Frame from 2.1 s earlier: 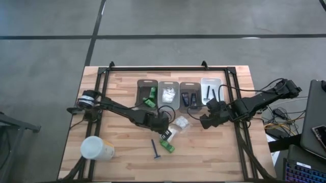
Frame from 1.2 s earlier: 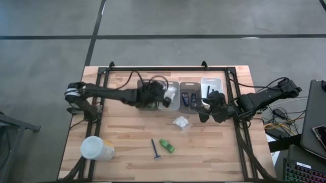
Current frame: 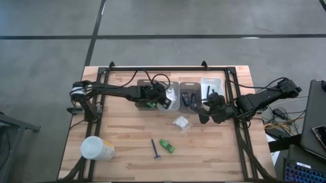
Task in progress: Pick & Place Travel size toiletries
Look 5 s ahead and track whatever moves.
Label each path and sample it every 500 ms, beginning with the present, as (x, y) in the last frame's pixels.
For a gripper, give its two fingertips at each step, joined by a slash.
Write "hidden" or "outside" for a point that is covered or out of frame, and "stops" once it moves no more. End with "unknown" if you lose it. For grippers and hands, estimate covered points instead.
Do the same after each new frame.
clear bag of cotton balls: (182, 123) (182, 123) (182, 123) (182, 123) (182, 122) (182, 122) (182, 123) (182, 121) (179, 108) (173, 93) (172, 91)
blue disposable razor: (155, 149) (155, 149) (155, 149) (155, 151) (157, 157) (158, 161) stops
small green bottle: (167, 146) (167, 146) (167, 146) (166, 152) (166, 155) stops
robot's left gripper: (163, 94)/(167, 97) (170, 114)/(170, 120) (179, 129)/(176, 133) (182, 130)/(180, 134) (182, 126)/(180, 130) (184, 120)/(182, 124) (186, 117)/(186, 119) (183, 118)/(183, 118) (181, 106)/(181, 106) (171, 84)/(171, 84) (169, 85)/(169, 85)
robot's right gripper: (195, 110)/(203, 104) (196, 113)/(204, 106) (197, 114)/(204, 107) (199, 117)/(206, 111) (200, 116)/(206, 110) (201, 115)/(206, 110) (201, 115)/(206, 110) (202, 115)/(208, 109) (201, 108)/(208, 101) (202, 104)/(210, 97) (203, 103)/(209, 97)

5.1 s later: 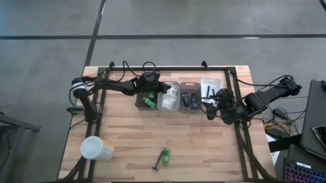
robot's left gripper: (170, 86)/(170, 86) (165, 85)/(167, 86) (163, 89)/(167, 91) (165, 86)/(169, 89) (170, 99)/(172, 103) (161, 120)/(163, 124) (153, 138)/(154, 143) (152, 144)/(154, 149) (153, 149)/(155, 154) (156, 155)/(159, 161) (154, 158)/(157, 164)
robot's right gripper: (203, 102)/(209, 97) (203, 102)/(209, 97) (203, 102)/(209, 97) (203, 103)/(209, 97) (202, 103)/(210, 97) (201, 109)/(208, 102) (199, 113)/(206, 106) (200, 114)/(205, 108) (200, 115)/(205, 110) (202, 121)/(207, 115) (200, 122)/(207, 115)

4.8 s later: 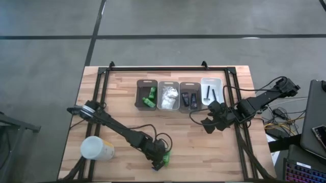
blue disposable razor: (158, 161) hidden hidden hidden hidden hidden hidden (176, 120) (179, 113) (182, 108) (183, 109)
robot's left gripper: (156, 159)/(160, 164) (153, 155)/(156, 161) (149, 141)/(153, 147) (153, 143)/(156, 149) (152, 146)/(156, 152) (153, 146)/(154, 149) (158, 140)/(158, 141) (173, 121)/(173, 122) (176, 113)/(176, 114) (180, 108)/(180, 110) (182, 109)/(182, 111)
robot's right gripper: (201, 122)/(208, 115) (200, 123)/(207, 115) (200, 121)/(207, 115) (200, 121)/(207, 114) (200, 121)/(207, 113) (200, 121)/(207, 113) (199, 122)/(207, 113) (192, 125)/(196, 114) (189, 118)/(191, 105) (187, 116)/(189, 103) (188, 113)/(189, 104)

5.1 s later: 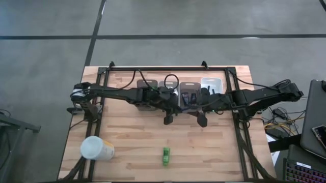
blue disposable razor: (183, 109) (184, 109) (184, 110) (184, 110) hidden hidden hidden (212, 95) stops
robot's left gripper: (182, 109)/(182, 111) (182, 110)/(182, 111) (182, 110)/(182, 111) (182, 110)/(182, 112) (181, 105)/(182, 112) (174, 104)/(176, 111) (167, 105)/(169, 112) (162, 109)/(165, 115) (155, 125)/(158, 129) (159, 135)/(163, 138) (163, 145)/(167, 147)
robot's right gripper: (188, 113)/(189, 104) (188, 111)/(189, 105) (188, 111)/(188, 107) (188, 110)/(188, 109) (194, 103)/(194, 102) (218, 96)/(219, 96) (215, 91)/(216, 91) (211, 92)/(216, 92) (204, 98)/(212, 96) (205, 113)/(214, 110) (206, 119)/(215, 115)

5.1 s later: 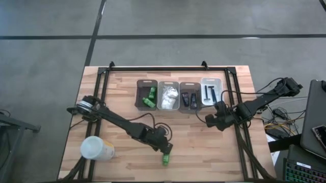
small green bottle: (166, 156) (166, 156) (165, 157) (157, 153) (149, 144) (145, 123) (145, 99) (147, 94) (145, 93) stops
robot's left gripper: (164, 147)/(168, 149) (162, 149)/(171, 153) (159, 152)/(167, 156) (157, 151)/(162, 155) (146, 135)/(149, 140) (149, 127)/(152, 132) (147, 94)/(152, 97) (147, 88)/(151, 90) (143, 88)/(151, 91) (148, 88)/(154, 94) (155, 96)/(155, 105)
robot's right gripper: (206, 119)/(214, 115) (206, 119)/(215, 115) (207, 118)/(217, 114) (207, 118)/(217, 114) (207, 118)/(216, 114) (207, 117)/(216, 113) (207, 116)/(216, 112) (207, 116)/(216, 113) (206, 115)/(216, 113) (203, 118)/(210, 111) (201, 129)/(203, 118)

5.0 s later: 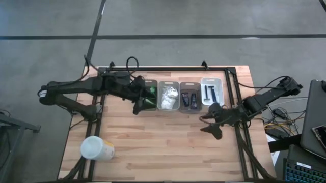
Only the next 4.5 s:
robot's left gripper: (155, 96)/(155, 105) (155, 106)/(151, 115) (133, 102)/(128, 111) (128, 98)/(126, 106) stops
robot's right gripper: (201, 129)/(203, 118) (209, 130)/(204, 121) (218, 119)/(212, 110) (218, 120)/(212, 109) (215, 121)/(209, 110) (215, 121)/(209, 111) (214, 118)/(209, 108) (210, 114)/(208, 101) (209, 117)/(206, 104) (208, 119)/(205, 107)

